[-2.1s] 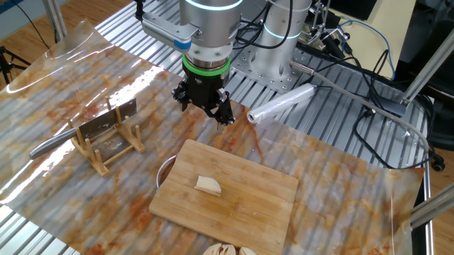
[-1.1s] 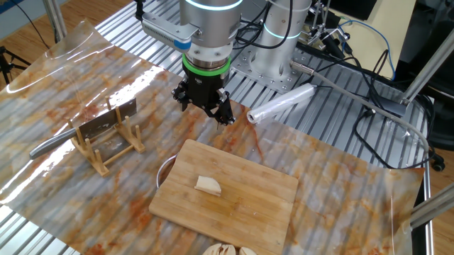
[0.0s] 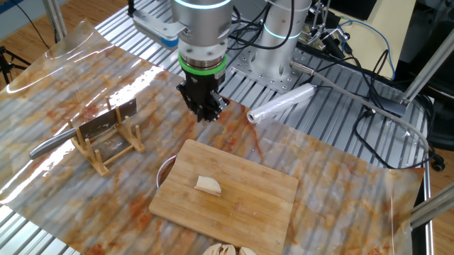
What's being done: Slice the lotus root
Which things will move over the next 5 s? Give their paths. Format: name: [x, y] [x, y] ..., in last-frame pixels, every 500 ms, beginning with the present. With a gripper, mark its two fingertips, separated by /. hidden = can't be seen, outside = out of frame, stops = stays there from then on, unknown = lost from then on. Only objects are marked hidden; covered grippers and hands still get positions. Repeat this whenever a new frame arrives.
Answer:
gripper: [209, 126]/[197, 118] [190, 124]/[190, 124] [168, 123]/[168, 123] [149, 120]/[142, 114] [136, 115]/[125, 106] [126, 113]/[114, 104] [116, 115]/[105, 106] [115, 116]/[104, 107] [112, 114]/[107, 109] [112, 114]/[107, 109] [113, 115]/[104, 105]

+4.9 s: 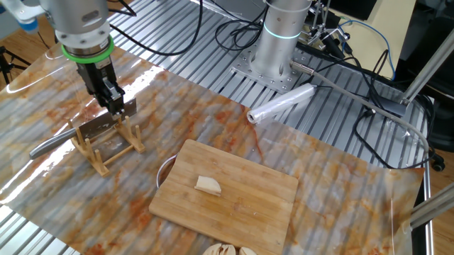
gripper: [114, 115]/[106, 106] [100, 113]/[88, 101] [98, 116]/[86, 103] [97, 120]/[88, 111] [99, 127]/[90, 118] [100, 130]/[91, 122] [101, 133]/[93, 125] [101, 135]/[93, 126] stops

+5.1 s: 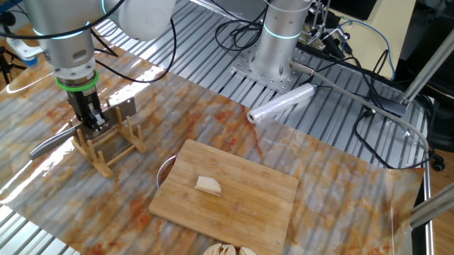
steel cleaver: [87, 128] [86, 128] [84, 123] [81, 113] [86, 104] [108, 104] [137, 110] [156, 118] [163, 122] [166, 124] [166, 125]
gripper: [97, 135]/[93, 131] [95, 133]/[95, 133] [93, 130]/[93, 130] [90, 118]/[90, 118] [98, 109]/[98, 108] [120, 112]/[120, 112] [151, 120]/[151, 120] [169, 126]/[169, 126] [175, 130]/[175, 130] stops

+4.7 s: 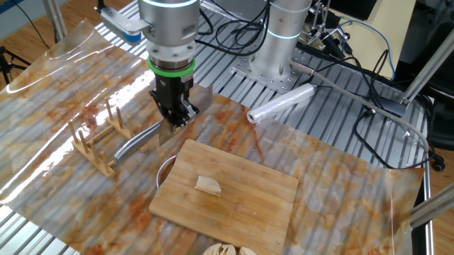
steel cleaver: [166, 123] [166, 125] [180, 136] [195, 147] [200, 156] [200, 168] [198, 178] [196, 182] [195, 182] [195, 180] [196, 177]
gripper: [175, 130]/[174, 130] [174, 131]/[174, 131] [182, 136]/[181, 136] [205, 150]/[205, 150] [210, 159]/[210, 159] [209, 172]/[208, 172] [206, 176]/[206, 176] [204, 180]/[203, 180] stops

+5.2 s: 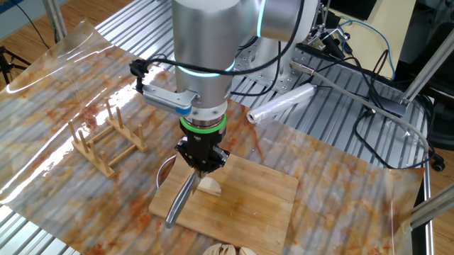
steel cleaver: [196, 176] [194, 181] [196, 184] [199, 180] [190, 175] [188, 171] [187, 176] [187, 180] stops
pale lotus root chunk: [208, 186] [208, 186] [210, 188] [211, 183] [206, 179] [205, 175] [203, 180] stops
gripper: [202, 176]/[202, 176] [201, 183]/[200, 182] [203, 185]/[203, 184] [203, 180]/[202, 180] [197, 175]/[197, 175] [196, 175]/[195, 175] [194, 181]/[194, 180] [193, 182]/[193, 182] [194, 177]/[194, 177] [193, 182]/[193, 182] [194, 183]/[193, 183]

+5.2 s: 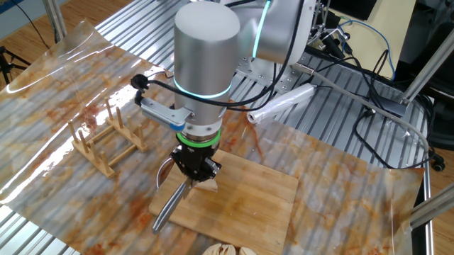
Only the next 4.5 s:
steel cleaver: [188, 183] [191, 179] [194, 177] [195, 180] [196, 182] [197, 182] [197, 182] [199, 181] [201, 177] [204, 177]
gripper: [194, 183]/[193, 183] [196, 177]/[196, 177] [202, 175]/[202, 174] [202, 182]/[201, 182] [203, 184]/[203, 184] [204, 183]/[203, 182] [204, 182]/[204, 182] [205, 181]/[205, 181] [208, 177]/[208, 176] [211, 176]/[211, 176]

